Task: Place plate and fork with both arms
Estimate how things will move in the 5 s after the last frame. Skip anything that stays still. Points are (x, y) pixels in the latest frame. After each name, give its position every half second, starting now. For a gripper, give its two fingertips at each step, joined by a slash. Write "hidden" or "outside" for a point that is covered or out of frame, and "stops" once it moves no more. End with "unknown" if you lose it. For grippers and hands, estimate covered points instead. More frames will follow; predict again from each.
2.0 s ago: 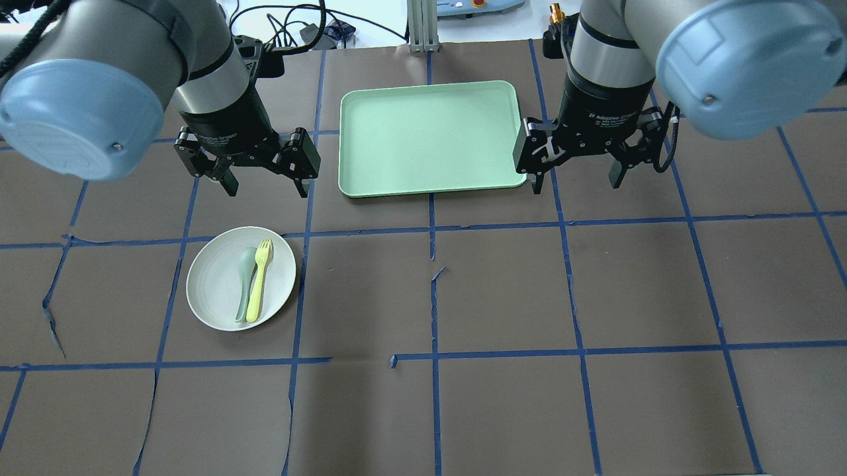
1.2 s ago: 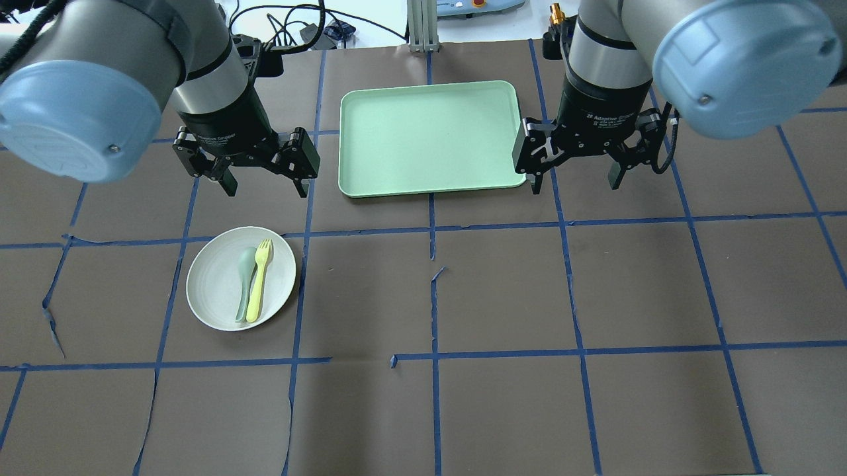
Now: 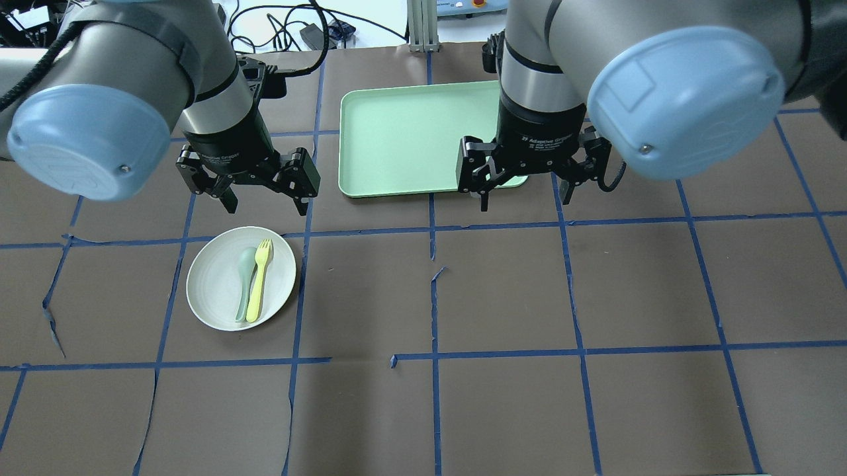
robot's left gripper: (238, 209)/(302, 210) (238, 210)/(302, 212) (238, 209)/(302, 210) (232, 203)/(295, 203) (224, 201)/(288, 200) (170, 194)/(232, 187) (139, 226)/(192, 220) (144, 264)/(190, 258) (166, 284)/(205, 279) (181, 289)/(204, 286) (190, 280)/(192, 280)
robot's right gripper: (487, 204)/(560, 198) (477, 212)/(549, 206) (479, 204)/(550, 198) (478, 199)/(548, 195) (513, 181)/(583, 179) (532, 176)/(601, 177) (532, 180)/(601, 180) (527, 185)/(595, 185) stops

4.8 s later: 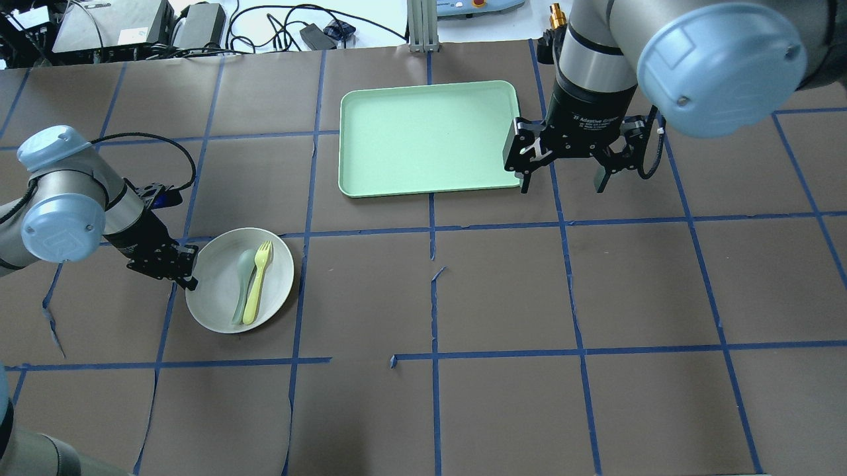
white round plate: (240, 280) (241, 244) (263, 196) (330, 142) (390, 118) (414, 131) (425, 137) stops
yellow plastic fork: (257, 282) (259, 246) (281, 198) (344, 144) (402, 122) (424, 135) (434, 141) stops
pale green spoon: (244, 284) (245, 249) (266, 203) (331, 151) (389, 128) (412, 140) (422, 146) stops
robot's left gripper: (192, 287)/(195, 286) (187, 257)/(190, 257) (203, 213)/(205, 212) (281, 155)/(283, 154) (349, 138)/(350, 137) (372, 149)/(374, 148) (380, 154)/(385, 152) (335, 139)/(371, 128) (249, 147)/(299, 145) (228, 170)/(279, 170) (228, 180)/(280, 180)
robot's right gripper: (527, 187)/(595, 187) (528, 188)/(596, 188) (527, 189)/(595, 189) (527, 190)/(595, 189) (526, 195)/(593, 195) (523, 198)/(591, 198) (523, 199)/(590, 199) (515, 175)/(580, 175) (484, 134)/(534, 134) (447, 136)/(479, 137) (441, 139)/(466, 139)

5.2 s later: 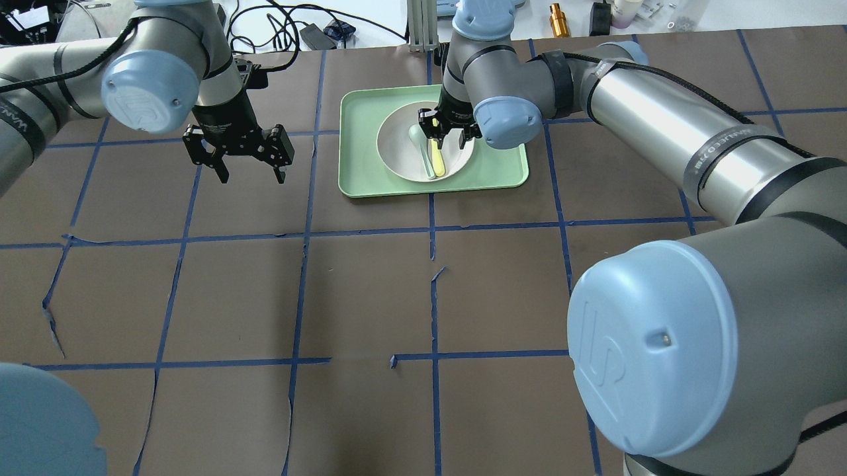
robot's right gripper: (441, 143)/(462, 143) (436, 154)/(457, 154) (435, 161)/(453, 161) (433, 164)/(452, 163) (432, 165)/(451, 164) (440, 164)/(446, 163) (439, 152)/(445, 152) (465, 132)/(472, 132) (499, 152)/(505, 151) (503, 160)/(515, 159) (485, 145)/(530, 142)

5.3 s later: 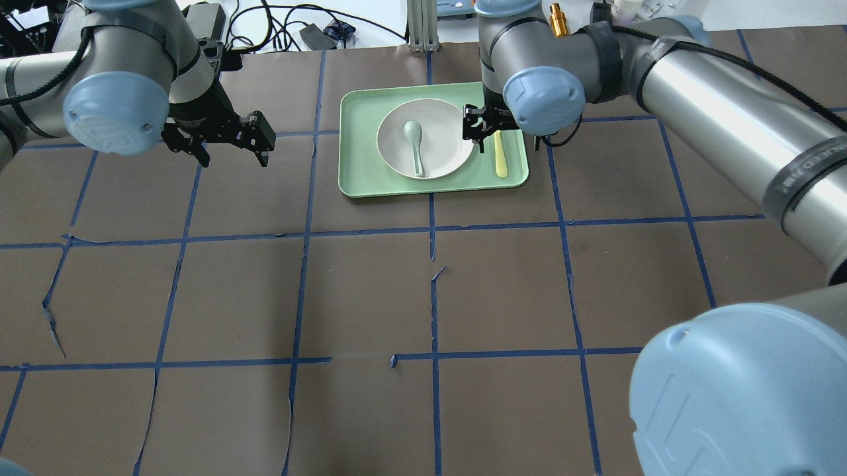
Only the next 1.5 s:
robot's left gripper: (210, 164)/(264, 163) (204, 167)/(263, 162) (227, 172)/(289, 166) (228, 171)/(291, 168)
robot's right gripper: (487, 147)/(537, 146) (515, 141)/(577, 143) (540, 147)/(610, 146) (546, 156)/(615, 156)

